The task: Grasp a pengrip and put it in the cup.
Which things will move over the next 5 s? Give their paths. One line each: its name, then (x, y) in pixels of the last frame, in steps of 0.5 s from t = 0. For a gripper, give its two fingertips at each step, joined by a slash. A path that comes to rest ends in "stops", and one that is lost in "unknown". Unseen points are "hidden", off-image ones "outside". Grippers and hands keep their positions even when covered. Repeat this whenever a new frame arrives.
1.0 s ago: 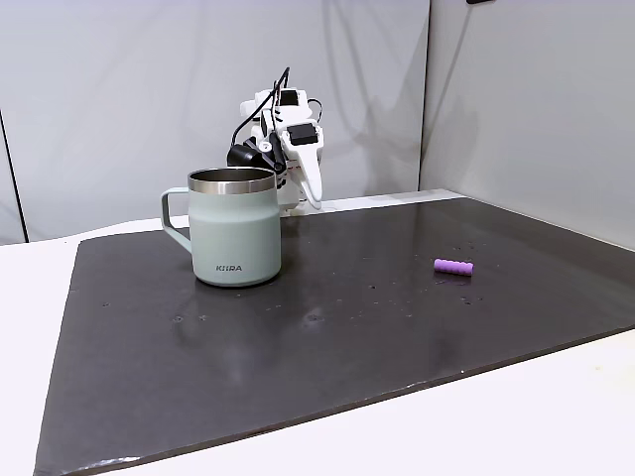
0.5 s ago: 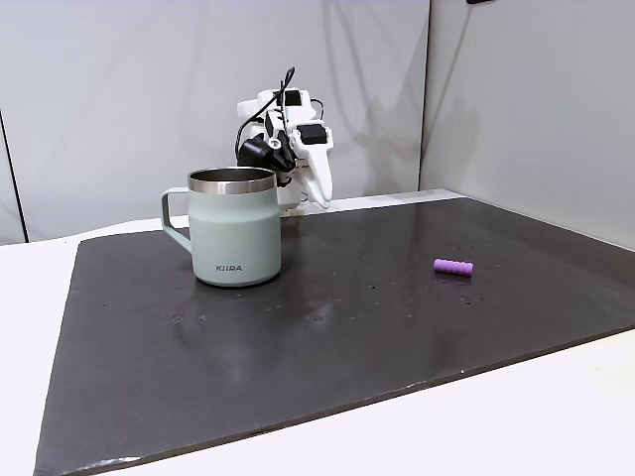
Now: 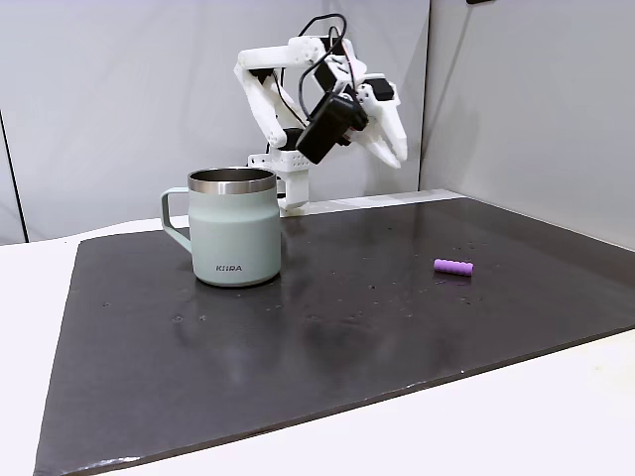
purple pen grip: (453, 267) (453, 267) (453, 267) (453, 267) (453, 267) (453, 267) (451, 232) (383, 162) hidden hidden hidden
white robot gripper: (405, 160)/(398, 167) (466, 183)/(455, 188) (478, 223)/(470, 224) (460, 240)/(446, 236) (461, 268)/(446, 258) (458, 277)/(449, 268) (454, 240)/(447, 232) (385, 166)/(379, 161) (330, 130)/(325, 133) (285, 118)/(280, 133) (240, 106)/(234, 134)

